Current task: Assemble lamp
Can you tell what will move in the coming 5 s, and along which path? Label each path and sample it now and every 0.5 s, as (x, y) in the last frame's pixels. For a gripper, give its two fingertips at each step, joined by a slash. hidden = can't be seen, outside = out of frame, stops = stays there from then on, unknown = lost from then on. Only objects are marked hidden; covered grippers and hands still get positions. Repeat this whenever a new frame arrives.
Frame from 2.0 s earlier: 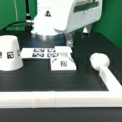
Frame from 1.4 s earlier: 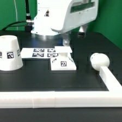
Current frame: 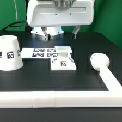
white lamp base: (63, 60) (63, 60) (63, 60) (63, 60) (64, 60) (64, 60) (74, 67) (84, 75) (92, 81) (94, 82) (95, 83)
gripper: (50, 40)/(71, 38) (52, 41)/(74, 41) (54, 49)/(75, 49) (53, 51)/(74, 50) (56, 51)/(71, 50) (56, 51)/(71, 50) (62, 57)/(79, 56) (76, 66)/(95, 64) (85, 73)/(105, 70) (86, 74)/(107, 71) (80, 70)/(107, 67)

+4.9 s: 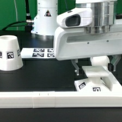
gripper: (82, 73)/(109, 70) (81, 55)/(105, 53) (92, 48)/(116, 47) (92, 49)/(114, 48) (91, 50)/(112, 49) (89, 52)/(110, 50) (89, 58)/(110, 56) (88, 62)/(108, 60) (88, 65)/(107, 64) (89, 65)/(105, 64) (85, 44)/(103, 41)

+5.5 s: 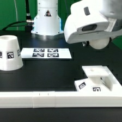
white lamp base: (95, 83) (95, 83) (95, 83) (95, 83) (95, 83) (95, 83) (95, 83) (95, 83) (94, 83) (94, 83) (92, 82)
white lamp bulb: (99, 39) (96, 25) (92, 35) (91, 36) (91, 33) (90, 36) (91, 39) (95, 42) (98, 44) (96, 45) (94, 50)
gripper: (88, 43)/(106, 40) (86, 31)/(107, 27) (83, 39)/(105, 36) (80, 36)/(102, 34) (82, 32)/(104, 30) (81, 34)/(103, 34) (81, 37)/(103, 37) (87, 39)/(108, 38) (91, 41)/(111, 41) (86, 42)/(106, 42) (85, 48)/(105, 47)

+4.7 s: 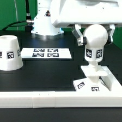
white lamp bulb: (95, 46) (94, 51) (95, 52) (95, 52) (95, 52) (95, 52) (97, 52) stops
gripper: (85, 44)/(106, 44) (85, 50)/(105, 49) (85, 50)/(106, 49) (84, 45)/(109, 44) (86, 34)/(111, 33) (83, 37)/(108, 37) (89, 41)/(113, 37) (86, 43)/(110, 39) (85, 48)/(107, 43) (87, 47)/(106, 43) (85, 47)/(108, 44)

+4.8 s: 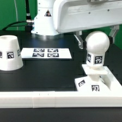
white lamp base: (94, 81) (95, 82) (96, 83) stops
white lamp bulb: (96, 52) (96, 53) (98, 53) (99, 54) (97, 54) (98, 54) stops
gripper: (86, 47)/(107, 43) (85, 47)/(108, 45) (90, 46)/(110, 47) (85, 46)/(111, 46) (81, 48)/(110, 45) (84, 48)/(111, 45) (89, 48)/(108, 44) (95, 48)/(103, 43) (104, 51)/(100, 45) (106, 51)/(99, 46) (106, 51)/(99, 46)

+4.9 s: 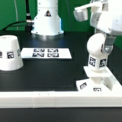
white lamp bulb: (99, 54) (98, 54) (97, 54) (96, 54) (96, 54) (96, 54) (96, 55) (97, 55) (96, 55) (97, 56) (97, 56)
gripper: (106, 51)/(99, 46) (99, 51)/(103, 47) (94, 50)/(107, 47) (88, 50)/(108, 48) (83, 49)/(107, 50) (83, 48)/(105, 51) (83, 47)/(106, 52) (80, 49)/(109, 50) (80, 51)/(107, 48) (86, 53)/(105, 47) (95, 53)/(101, 46)

